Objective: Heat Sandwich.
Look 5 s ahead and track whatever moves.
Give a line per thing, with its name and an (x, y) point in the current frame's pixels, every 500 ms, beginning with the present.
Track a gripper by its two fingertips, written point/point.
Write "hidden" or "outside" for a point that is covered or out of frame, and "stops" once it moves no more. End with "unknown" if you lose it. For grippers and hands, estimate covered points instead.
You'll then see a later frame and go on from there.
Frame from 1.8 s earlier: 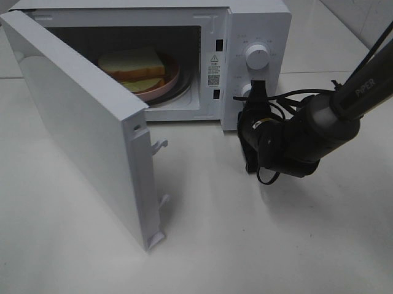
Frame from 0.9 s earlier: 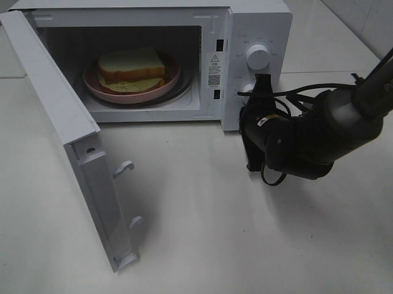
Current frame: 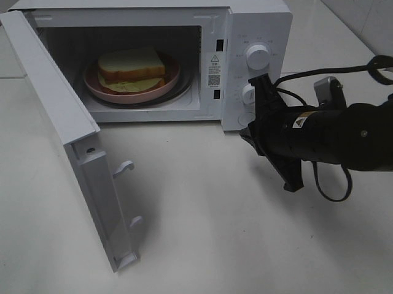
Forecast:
right gripper: (241, 132)/(245, 135) (255, 158)/(285, 166) (269, 183)/(324, 198) (283, 208)/(364, 229) (287, 198)/(350, 205) (276, 175)/(326, 174) (241, 140)/(283, 140) (204, 123)/(237, 125) (182, 115)/(208, 120) (171, 111)/(193, 116) (160, 106)/(178, 111)

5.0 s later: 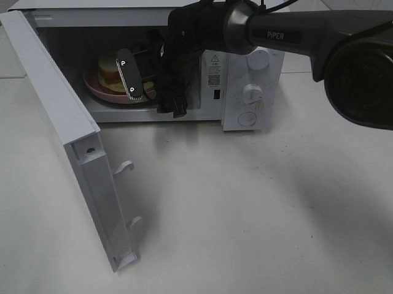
pink plate: (131, 78) (131, 78) (134, 79) (136, 80) (141, 85) (144, 90) (142, 93) (165, 107) (199, 123) (249, 129) (303, 134)
sandwich: (131, 70) (131, 70) (134, 72) (136, 73) (141, 78) (145, 82) (144, 85) (166, 98) (200, 113) (251, 119) (305, 123)
right gripper: (160, 106)/(178, 111) (158, 102)/(174, 111) (161, 95)/(168, 107) (163, 96)/(168, 104) (174, 98)/(178, 106) (183, 100)/(186, 108) (188, 105)/(192, 114) (214, 120)/(218, 129) (252, 138)/(255, 149) outside outside

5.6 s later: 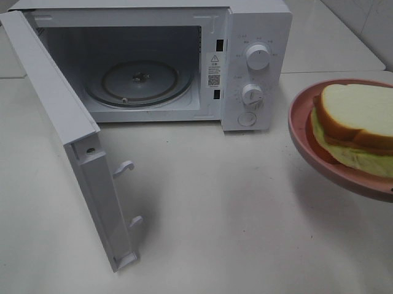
pink plate: (367, 140) (392, 141) hidden hidden hidden (392, 202) stops
sandwich: (370, 129) (392, 129) hidden hidden hidden hidden hidden hidden hidden (392, 192) (392, 192)
right gripper: outside outside outside outside outside (382, 216)/(379, 228) (383, 214)/(378, 228) (385, 208)/(368, 228) (392, 206)/(369, 232) outside outside

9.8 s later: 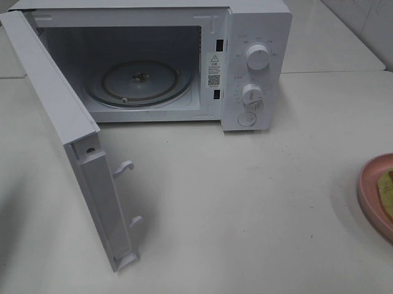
white microwave door: (65, 135) (65, 135) (83, 126) (113, 100) (123, 81) (125, 76) stops
left gripper: outside (10, 105)/(21, 131) (39, 106)/(49, 134) (91, 98)/(106, 126) (135, 82)/(156, 107) (169, 71)/(193, 94) (201, 64)/(226, 84) (202, 73)/(229, 92) (192, 124)/(206, 152) (111, 153)/(145, 174) outside

